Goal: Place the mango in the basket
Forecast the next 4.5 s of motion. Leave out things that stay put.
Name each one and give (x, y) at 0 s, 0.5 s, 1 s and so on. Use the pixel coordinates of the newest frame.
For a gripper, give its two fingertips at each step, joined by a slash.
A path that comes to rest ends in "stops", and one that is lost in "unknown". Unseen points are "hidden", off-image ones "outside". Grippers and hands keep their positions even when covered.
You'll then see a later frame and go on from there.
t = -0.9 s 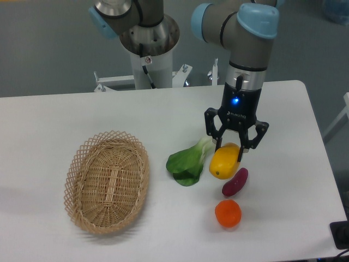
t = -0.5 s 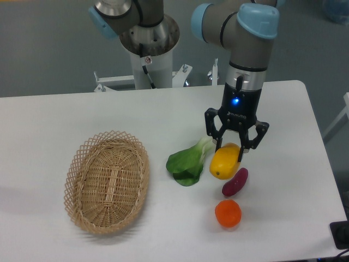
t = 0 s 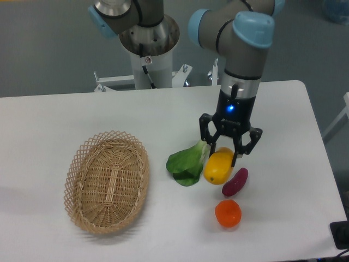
yellow mango: (219, 165) (181, 174) (142, 178) (112, 181) stops
gripper: (233, 162)/(217, 157) (194, 171)/(178, 167) (136, 170)/(121, 166) (121, 179)/(107, 175) (117, 181)/(104, 175) (124, 184)/(103, 174) (137, 185)/(109, 174) (215, 171)/(181, 159) (261, 139)/(229, 123) (274, 130)/(241, 115)

